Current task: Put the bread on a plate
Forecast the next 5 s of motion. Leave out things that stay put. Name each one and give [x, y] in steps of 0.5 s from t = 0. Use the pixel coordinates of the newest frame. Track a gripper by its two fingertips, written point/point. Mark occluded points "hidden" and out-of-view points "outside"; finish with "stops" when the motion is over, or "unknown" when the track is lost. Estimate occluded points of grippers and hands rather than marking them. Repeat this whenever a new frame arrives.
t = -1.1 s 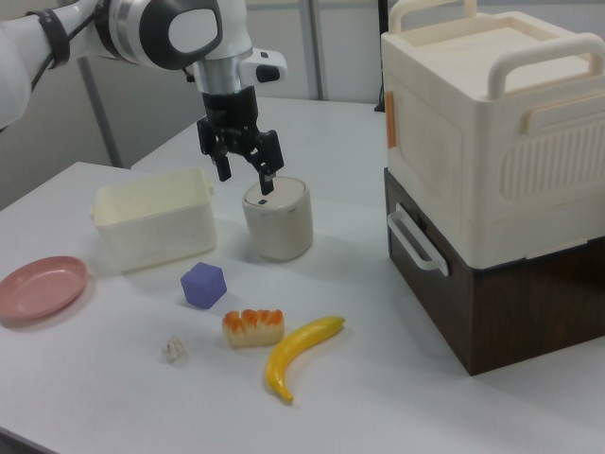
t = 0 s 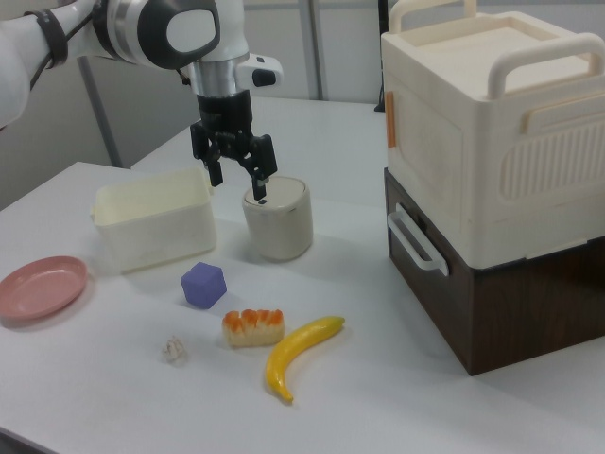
bread roll with orange top: [253, 328] [253, 328] [253, 328] [253, 328] [253, 328] [253, 328] [253, 328] [250, 320] [202, 259] [121, 243] [39, 238]
gripper: [260, 198]/[221, 186] [252, 208]/[212, 196] [238, 227]/[199, 217] [231, 244]/[192, 234] [232, 262]/[211, 240] [266, 310]/[252, 284] [264, 336]/[249, 311] [262, 336]/[251, 317] [220, 269]/[207, 255] [108, 239]/[91, 229] [53, 246]/[35, 238]

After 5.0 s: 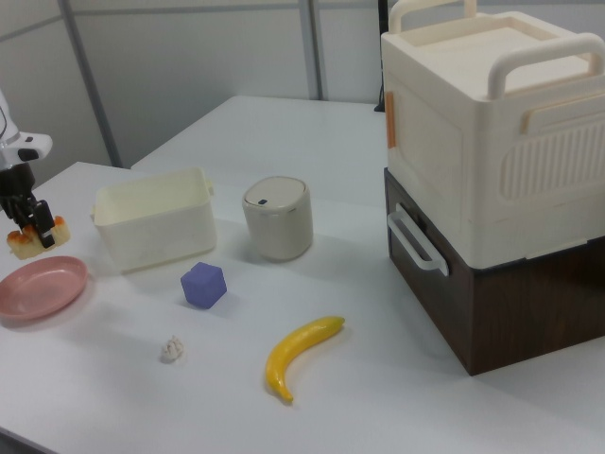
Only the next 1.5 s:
bread roll with orange top: [39, 237] [43, 254] [48, 271] [53, 287]
gripper: [52, 244]/[35, 237] [53, 263]/[31, 255] [79, 223]/[51, 217] [189, 204]/[148, 198]

